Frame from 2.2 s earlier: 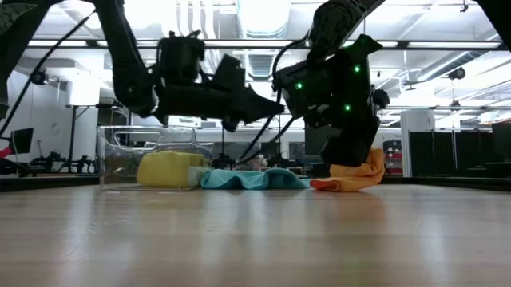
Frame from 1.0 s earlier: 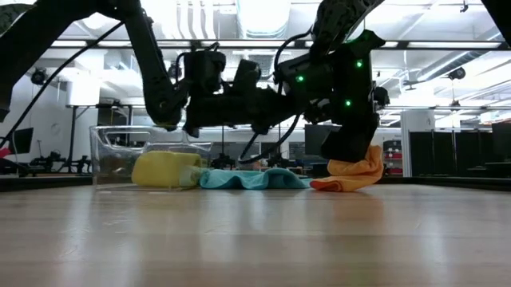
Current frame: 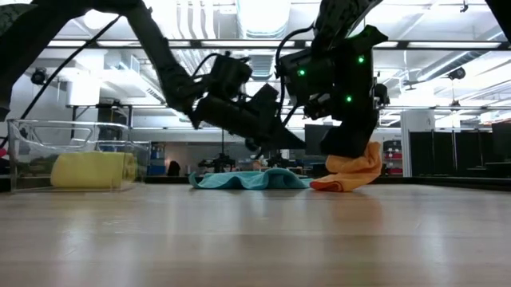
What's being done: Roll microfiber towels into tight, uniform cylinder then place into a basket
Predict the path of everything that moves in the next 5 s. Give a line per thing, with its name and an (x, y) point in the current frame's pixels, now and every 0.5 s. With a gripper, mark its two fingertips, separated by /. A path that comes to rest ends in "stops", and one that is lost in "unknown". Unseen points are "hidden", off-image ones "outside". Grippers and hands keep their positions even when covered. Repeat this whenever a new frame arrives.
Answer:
orange microfiber towel: (352, 171) (347, 172) (343, 173) (343, 176) (343, 179) (344, 179) (344, 180) (341, 179) (337, 178) (332, 178) (324, 178)
robot's left gripper: (304, 146)/(304, 146) (321, 166)/(321, 166) (327, 175)/(327, 175) (319, 183)/(319, 183) (321, 167)/(321, 167) (332, 167)/(332, 167) (332, 175)/(332, 175) (332, 177)/(332, 177) (334, 172)/(335, 172) (327, 163)/(327, 163) (326, 151)/(326, 151)
robot's right gripper: (359, 152)/(360, 152) (358, 151)/(358, 151) (349, 160)/(349, 160) (350, 168)/(350, 167) (355, 174)/(355, 174) (356, 173)/(356, 173) (359, 174)/(359, 173) (352, 165)/(352, 165) (336, 175)/(336, 174) (341, 178)/(341, 178) (328, 181)/(328, 180)

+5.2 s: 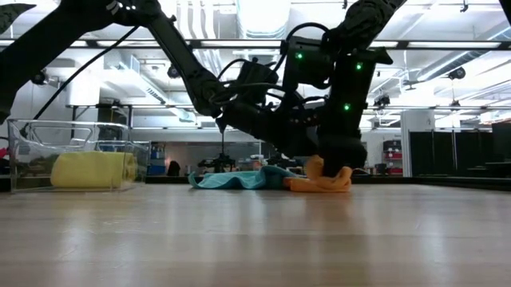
orange microfiber towel: (322, 178) (320, 177) (317, 178) (314, 180) (312, 177) (312, 176) (309, 178) (309, 176) (321, 172) (333, 168) (348, 172)
robot's left gripper: (327, 150)/(327, 150) (330, 140)/(330, 140) (327, 153)/(327, 153) (310, 174)/(310, 174) (299, 179)/(299, 179) (300, 177)/(300, 177) (299, 179)/(299, 179) (300, 179)/(300, 179) (305, 181)/(305, 181) (308, 181)/(308, 181) (312, 176)/(312, 176)
robot's right gripper: (328, 181)/(328, 181) (327, 181)/(327, 180) (324, 181)/(324, 180) (332, 183)/(332, 182) (321, 167)/(322, 161) (310, 146)/(314, 145) (295, 183)/(298, 176) (314, 191)/(314, 191) (343, 191)/(343, 191) (357, 188)/(357, 187) (369, 183)/(368, 181)

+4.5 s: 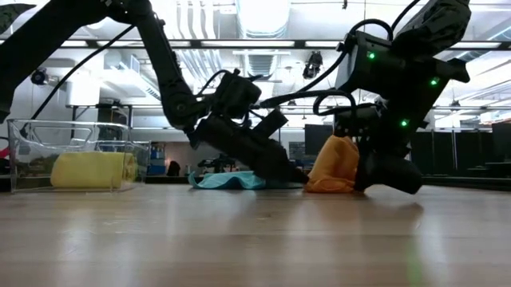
orange microfiber towel: (334, 167) (350, 173) (357, 179) (355, 182) (356, 183) (356, 183) (356, 183) (355, 183) (354, 183) (358, 184) (359, 180)
robot's left gripper: (309, 181)/(309, 181) (312, 176)/(312, 176) (313, 173)/(313, 173) (313, 174)/(313, 174) (310, 164)/(310, 164) (303, 137)/(303, 137) (301, 140)/(301, 140) (298, 138)/(298, 138) (294, 143)/(294, 143) (287, 138)/(287, 138) (290, 139)/(290, 139)
robot's right gripper: (357, 188)/(357, 187) (370, 180)/(369, 178) (377, 176)/(377, 176) (364, 190)/(365, 186) (374, 137)/(378, 130) (394, 154)/(408, 160) (389, 165)/(404, 173) (380, 176)/(395, 185) (361, 181)/(374, 187) (361, 184)/(362, 184) (357, 156)/(357, 156)

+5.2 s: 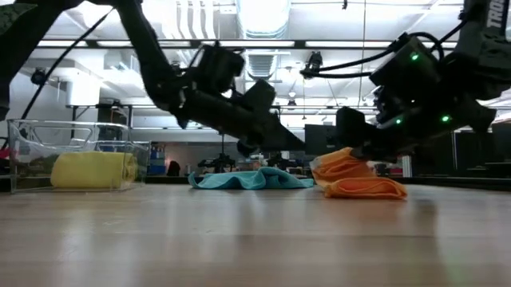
orange microfiber towel: (356, 177) (349, 180) stops
robot's left gripper: (303, 144)/(303, 144) (343, 174)/(343, 174) (346, 191)/(346, 191) stops
robot's right gripper: (352, 155)/(353, 155) (365, 166)/(366, 166) (367, 175)/(369, 176) (351, 156)/(368, 159) (342, 120)/(345, 118) (345, 165)/(344, 163) (350, 177)/(347, 173) (347, 178)/(344, 174) (345, 177)/(342, 174) stops

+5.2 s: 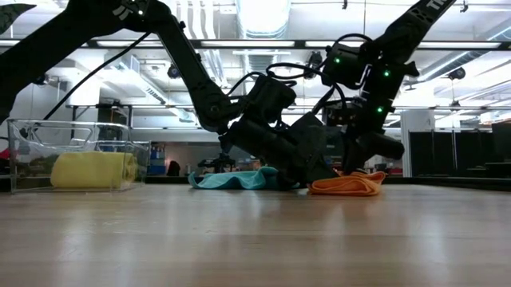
orange microfiber towel: (347, 183) (347, 183) (347, 183) (346, 182) (346, 182) (346, 183) (346, 183) (346, 184) (338, 183) (334, 183) (331, 185)
robot's left gripper: (347, 190)/(347, 190) (347, 190)/(347, 190) (347, 190)/(347, 190) (347, 190)/(347, 190) (347, 190)/(347, 190) (348, 190)/(348, 190) (348, 190)/(348, 190) (348, 189)/(348, 189) (336, 167)/(336, 167) (332, 155)/(332, 155) (323, 182)/(323, 182)
robot's right gripper: (346, 173)/(344, 171) (346, 176)/(344, 174) (342, 177)/(341, 176) (328, 169)/(328, 169) (332, 174)/(332, 174) (335, 155)/(335, 151) (349, 145)/(349, 145) (372, 178)/(372, 178) (366, 185)/(366, 185) (363, 184)/(363, 184) (361, 183)/(361, 183)

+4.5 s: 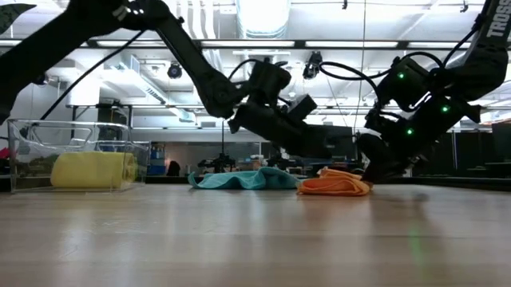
robot's left gripper: (332, 155)/(332, 155) (323, 182)/(323, 182) (322, 184)/(322, 184) stops
robot's right gripper: (363, 184)/(363, 184) (361, 183)/(361, 183) (355, 169)/(355, 169) (336, 165)/(336, 165) (328, 182)/(328, 182) (338, 166)/(338, 166) (347, 180)/(347, 180) (368, 178)/(368, 178) (358, 163)/(358, 163) (355, 189)/(355, 189) (364, 151)/(364, 151)

